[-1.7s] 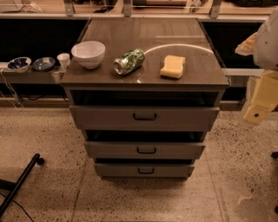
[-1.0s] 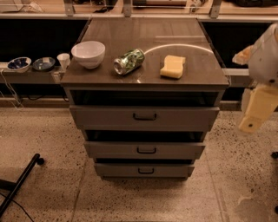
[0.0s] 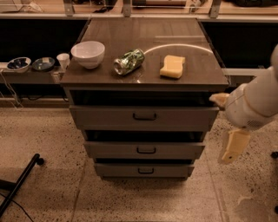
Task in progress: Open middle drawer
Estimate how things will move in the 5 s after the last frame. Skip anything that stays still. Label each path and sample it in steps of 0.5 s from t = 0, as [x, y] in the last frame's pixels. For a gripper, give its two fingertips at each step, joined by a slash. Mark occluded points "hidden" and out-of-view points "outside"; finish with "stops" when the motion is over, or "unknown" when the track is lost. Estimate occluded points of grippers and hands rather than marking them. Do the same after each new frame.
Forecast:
gray drawer with black handle: [145, 146] [145, 146] [145, 146] [145, 146] [145, 146] [145, 146] [145, 146] [145, 147] [145, 148] [145, 149] [145, 152]
robot gripper: [210, 98]/[222, 163] [195, 128]/[211, 184] [187, 139]/[202, 190] [183, 141]/[192, 189] [179, 144]/[183, 187] [176, 138]/[175, 179] [175, 137]/[172, 173] [175, 138]/[172, 169] [175, 142]/[173, 165] [174, 147]/[174, 165] [171, 153]/[173, 173]

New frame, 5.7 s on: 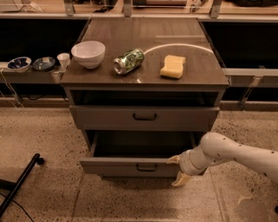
gray drawer with black handle: [145, 155] [145, 155] [145, 155] [145, 155] [145, 157] [145, 160] stops
robot gripper: [167, 162]/[172, 185] [166, 156]/[171, 180] [165, 155]/[169, 176] [166, 157]/[169, 177] [169, 162]/[173, 183] [173, 168]/[178, 191] [178, 167]/[182, 189] [179, 162]/[182, 179] [173, 158]/[174, 162] [167, 163]/[168, 166] [161, 167]/[162, 170]

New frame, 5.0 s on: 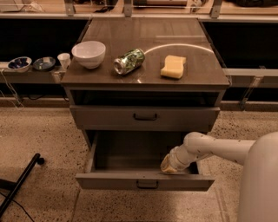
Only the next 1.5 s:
gray drawer with black handle: [145, 162] [145, 163] [145, 166] [145, 168]
robot gripper: [161, 167]/[162, 170] [160, 170]/[161, 173] [161, 175]/[162, 179] [162, 180]/[163, 183]

